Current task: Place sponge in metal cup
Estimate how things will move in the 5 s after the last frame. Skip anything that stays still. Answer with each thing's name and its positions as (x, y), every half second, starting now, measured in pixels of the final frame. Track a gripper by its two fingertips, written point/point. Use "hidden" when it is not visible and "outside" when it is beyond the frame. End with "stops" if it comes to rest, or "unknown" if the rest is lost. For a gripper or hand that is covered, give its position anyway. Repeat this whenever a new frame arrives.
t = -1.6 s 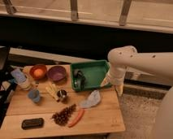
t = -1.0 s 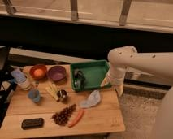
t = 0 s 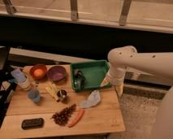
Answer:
robot's right gripper: (104, 86)/(122, 94) (104, 86)/(122, 94) (89, 80)/(107, 85) (68, 80)/(88, 81) (68, 80)/(88, 80) (62, 73)/(81, 70) (45, 67)/(63, 62) (39, 66)/(57, 61) (38, 67)/(56, 62) (28, 66)/(46, 62) (24, 68)/(41, 64)

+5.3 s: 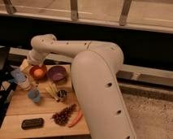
blue sponge: (18, 75) (18, 75) (18, 75) (18, 75) (18, 75) (18, 76) (17, 77) (15, 77) (17, 77) (19, 75) (22, 73)
robot's right gripper: (24, 69)/(41, 65) (21, 69)/(38, 64) (15, 69)/(31, 64) (13, 69)/(29, 64) (13, 72)/(29, 68) (12, 73)/(27, 69) (14, 73)/(23, 71) (19, 72)/(20, 72) (20, 72)/(21, 71) (22, 71)/(23, 70) (22, 66)/(23, 66)

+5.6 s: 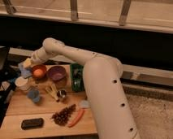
blue sponge: (25, 70) (32, 75) (39, 80) (44, 84) (45, 84) (57, 87) (59, 87) (60, 89) (59, 91) (59, 92) (61, 93)
robot's right gripper: (29, 65)/(30, 65) (37, 67)/(39, 66) (45, 74)/(46, 74) (49, 79)/(50, 79) (50, 78)/(51, 78) (62, 81)/(63, 81) (64, 81)/(65, 81) (65, 83)/(65, 83) (63, 86)/(65, 87) (59, 87)/(69, 89) (58, 86)/(73, 89)

